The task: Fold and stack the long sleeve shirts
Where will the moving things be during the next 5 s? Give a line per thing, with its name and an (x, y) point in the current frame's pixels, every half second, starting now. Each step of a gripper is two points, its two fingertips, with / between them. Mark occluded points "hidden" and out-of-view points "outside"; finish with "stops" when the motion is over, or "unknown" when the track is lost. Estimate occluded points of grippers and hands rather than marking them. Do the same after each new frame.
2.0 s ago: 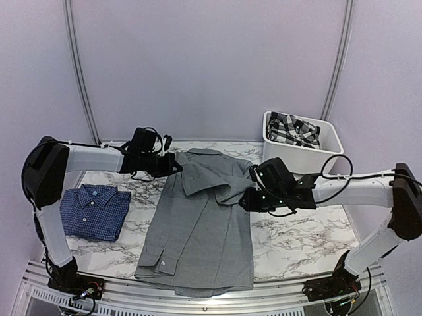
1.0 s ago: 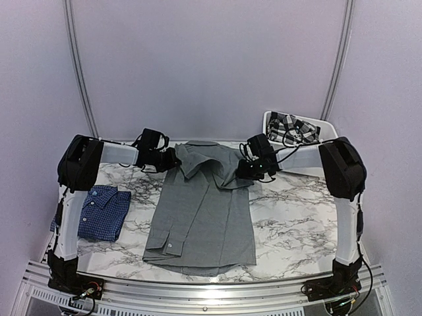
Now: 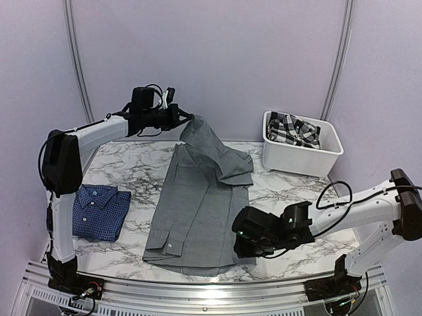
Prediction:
grey long sleeve shirt: (202, 206) (201, 205) (201, 205) (200, 198) (195, 190) (188, 186) (187, 187) (185, 188) (184, 192) (183, 194) (186, 208)
robot's left gripper: (190, 118)/(190, 118) (190, 114)/(190, 114) (191, 113)/(191, 113) (188, 91)/(188, 91) (166, 87)/(166, 87) (148, 85)/(148, 85) (148, 92)/(148, 92) (144, 91)/(144, 91) (143, 94)/(143, 94) (135, 103)/(135, 103) (158, 140)/(158, 140)
robot's right gripper: (235, 248)/(245, 248) (252, 261)/(260, 262) (251, 261)/(254, 262) (248, 250)/(248, 250) (215, 246)/(215, 246) (200, 252)/(200, 252) (194, 254)/(194, 254) (181, 252)/(190, 249) (224, 178)/(236, 181) (230, 178)/(240, 181) (227, 163)/(235, 166)

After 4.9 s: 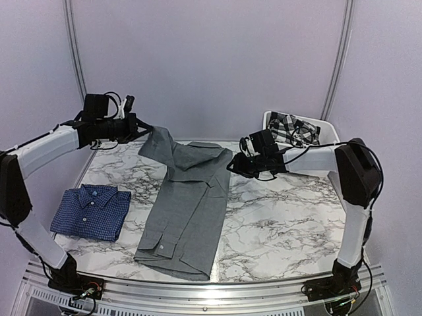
robot's left gripper: (152, 129)/(152, 129) (166, 186)/(166, 186) (169, 198)/(169, 198) (160, 166)/(160, 166) (152, 156)/(152, 156) (148, 154)/(148, 154) (148, 153)/(148, 153) (154, 185)/(154, 185) (171, 212)/(171, 212) (187, 230)/(187, 230) (198, 230)/(198, 230)
robot's right gripper: (228, 168)/(235, 170) (220, 159)/(230, 163) (215, 161)/(222, 166) (212, 158)/(218, 162) (211, 158)/(217, 163) (206, 165)/(212, 170) (203, 169)/(206, 172) (205, 153)/(205, 153) (206, 160)/(206, 160) (211, 165)/(213, 167) (215, 165)/(215, 165)

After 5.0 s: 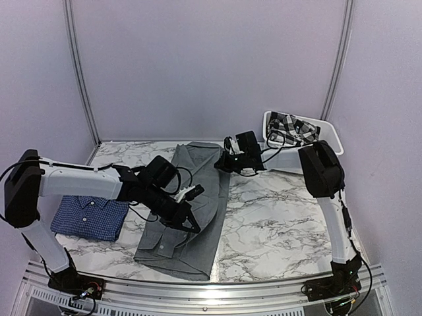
grey long sleeve shirt: (189, 213) (189, 213) (189, 213) (189, 213) (189, 213) (194, 208) (200, 207) stops
robot's left gripper: (199, 232)/(199, 232) (201, 237)/(201, 237) (194, 227)/(205, 229) (146, 207)/(158, 205) (139, 222)/(146, 221) (146, 235)/(152, 235) (151, 246)/(156, 246) (143, 241)/(150, 240) (142, 232)/(150, 230) (149, 234)/(156, 233) (156, 245)/(159, 244)
robot's right gripper: (216, 165)/(216, 165) (219, 165)/(219, 165) (222, 166)/(229, 168) (200, 172)/(210, 172) (188, 182)/(192, 182) (201, 174)/(205, 174) (204, 167)/(209, 167) (212, 159)/(215, 159) (211, 159)/(220, 159) (215, 188)/(227, 187) (229, 223)/(241, 222)

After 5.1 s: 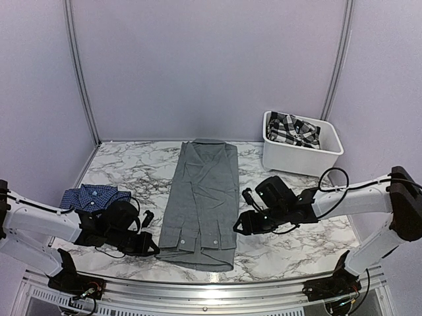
grey long sleeve shirt: (202, 207) (202, 215) (202, 215) (202, 215) (202, 215) (203, 215) (203, 204) (204, 185) (206, 190) (208, 194) (209, 194)
robot's left gripper: (159, 251)/(159, 251) (160, 260)/(163, 260) (157, 250)/(162, 249) (159, 257)/(165, 256) (162, 257)/(167, 256) (167, 257)/(167, 257) (172, 231)/(172, 231) (172, 186)/(172, 186) (177, 196)/(177, 196) (178, 198)/(178, 198) (175, 197)/(181, 192)
robot's right gripper: (234, 229)/(245, 229) (244, 245)/(255, 245) (239, 250)/(249, 252) (236, 251)/(242, 253) (236, 254)/(241, 255) (239, 255)/(239, 255) (233, 222)/(233, 222) (228, 176)/(228, 176) (231, 192)/(231, 192) (234, 194)/(234, 194) (235, 188)/(241, 190)

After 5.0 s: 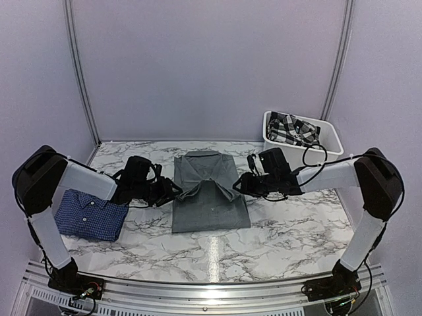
robot's left gripper: (174, 197)/(181, 191) (161, 180)/(175, 172) (179, 186)/(196, 181) (182, 188)/(198, 181) (179, 184)/(196, 179) (179, 189)/(200, 188) (176, 223)/(197, 224) (158, 218)/(179, 216) (144, 224)/(165, 225) (158, 227)/(172, 231) (164, 226)/(175, 229)
robot's right gripper: (234, 186)/(241, 188) (227, 184)/(238, 184) (219, 184)/(226, 183) (231, 188)/(236, 188) (230, 186)/(242, 185) (219, 194)/(236, 189) (233, 228)/(246, 224) (242, 230)/(252, 227) (243, 232)/(250, 229) (243, 230)/(249, 227) (245, 229)/(250, 226)

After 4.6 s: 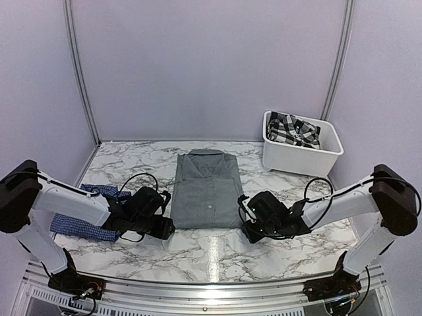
grey long sleeve shirt: (207, 191) (208, 191) (207, 190) (207, 192) (206, 199) (207, 189) (208, 183) (208, 205) (208, 216) (206, 202) (205, 201)
robot's left gripper: (161, 226)/(174, 230) (164, 226)/(175, 229) (167, 226)/(174, 228) (171, 228)/(171, 228) (168, 233)/(168, 233) (165, 188)/(165, 188) (181, 175)/(181, 175) (174, 208)/(174, 208) (167, 191)/(167, 191) (170, 180)/(170, 180) (153, 171)/(173, 166)
robot's right gripper: (243, 230)/(248, 227) (244, 229)/(250, 226) (240, 227)/(243, 225) (241, 226)/(241, 226) (243, 231)/(243, 231) (237, 182)/(237, 182) (231, 174)/(231, 174) (236, 210)/(236, 210) (239, 194)/(239, 194) (236, 181)/(236, 181) (229, 171)/(251, 169)

